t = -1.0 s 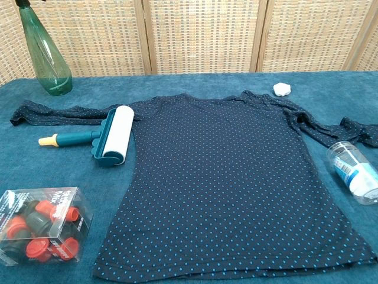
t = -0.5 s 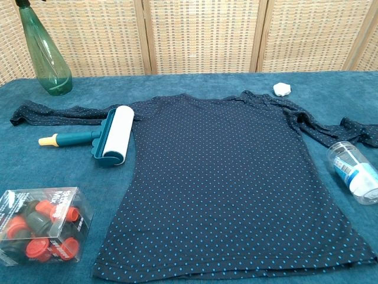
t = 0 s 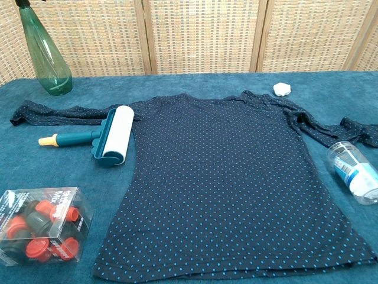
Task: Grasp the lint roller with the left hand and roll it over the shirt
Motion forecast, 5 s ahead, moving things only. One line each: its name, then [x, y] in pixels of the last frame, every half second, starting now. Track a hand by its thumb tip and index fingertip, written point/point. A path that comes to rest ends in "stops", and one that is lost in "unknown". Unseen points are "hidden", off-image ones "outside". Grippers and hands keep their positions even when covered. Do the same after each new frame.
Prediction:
teal lint roller with white roll: [103, 137] [103, 137] [103, 137] [103, 137] [103, 137] [104, 136] [110, 129] [126, 118] [140, 126] [154, 138] [191, 142]
left five-fingered robot hand: outside outside outside [34, 124]/[39, 106] [59, 138]/[67, 124] [69, 146]/[77, 131] [80, 139]/[83, 124] [95, 126]/[97, 112] [108, 130]/[111, 116] [122, 141]/[127, 126] [156, 148]/[162, 132]

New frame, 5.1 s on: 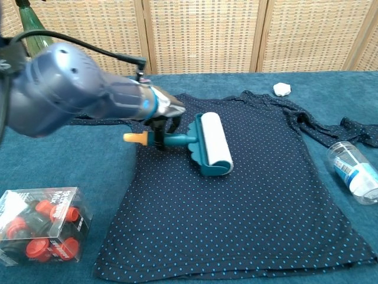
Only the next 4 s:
teal lint roller with white roll: [198, 143] [181, 145] [132, 141] [168, 141] [194, 142] [157, 141] [118, 139] [96, 145] [94, 146]
left five-fingered robot hand: [162, 150]/[169, 134] [146, 150]/[154, 134] [102, 146]/[108, 131] [134, 149]/[140, 132] [158, 153]/[164, 136] [125, 149]/[130, 133] [87, 145]/[97, 124] [67, 140]/[97, 98] [56, 125]/[79, 71]

